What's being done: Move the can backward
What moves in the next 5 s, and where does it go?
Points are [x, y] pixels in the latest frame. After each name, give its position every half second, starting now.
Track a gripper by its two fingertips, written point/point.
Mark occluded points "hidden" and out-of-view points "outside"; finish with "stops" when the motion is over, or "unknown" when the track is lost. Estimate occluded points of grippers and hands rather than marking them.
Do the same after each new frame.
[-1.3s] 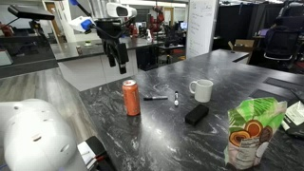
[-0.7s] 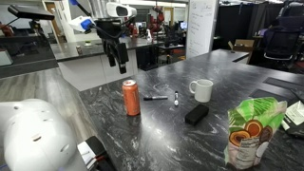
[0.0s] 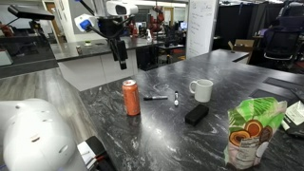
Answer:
orange can: [132, 98] [132, 98] [132, 98] [132, 98] [132, 98] [132, 97] [136, 91] [141, 85] [151, 79] [158, 77] [161, 76]
gripper: [125, 68]/[118, 61] [131, 76]/[127, 69] [131, 83]/[128, 76] [133, 89]/[130, 81] [132, 94]/[129, 85] [132, 95]/[130, 88] [133, 88]/[130, 82] [143, 81]/[138, 77] [153, 75]/[147, 72] [161, 74]/[156, 71] [164, 73]/[157, 69]

